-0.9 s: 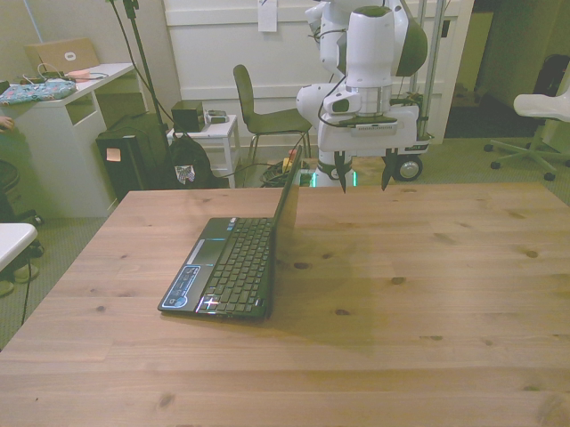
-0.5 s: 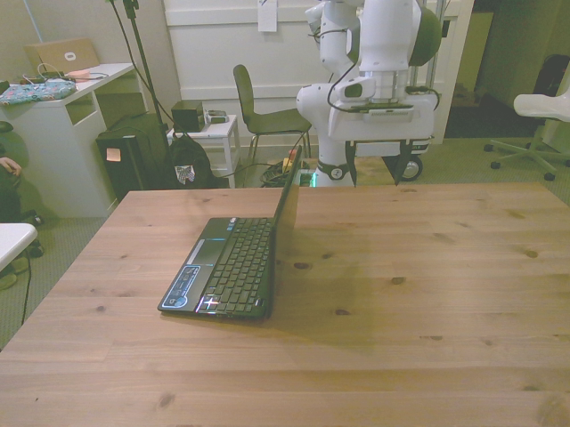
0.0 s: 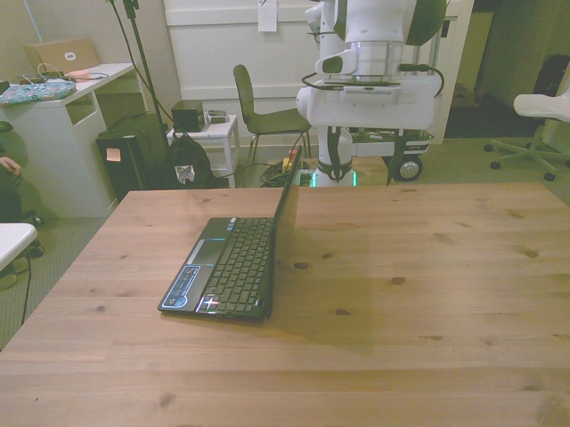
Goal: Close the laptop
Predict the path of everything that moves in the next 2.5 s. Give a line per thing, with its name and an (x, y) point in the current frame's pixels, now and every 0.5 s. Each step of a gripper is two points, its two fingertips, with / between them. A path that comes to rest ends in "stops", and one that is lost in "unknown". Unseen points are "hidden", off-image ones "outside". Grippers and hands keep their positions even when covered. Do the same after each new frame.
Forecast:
black laptop: (241, 255) (241, 255) (241, 255) (241, 255) (234, 252) (226, 262)
gripper: (341, 178)/(386, 180) (316, 188)/(361, 193) (319, 190)/(348, 193) (303, 194)/(312, 195) (258, 185)/(258, 185) (220, 212)/(220, 212)

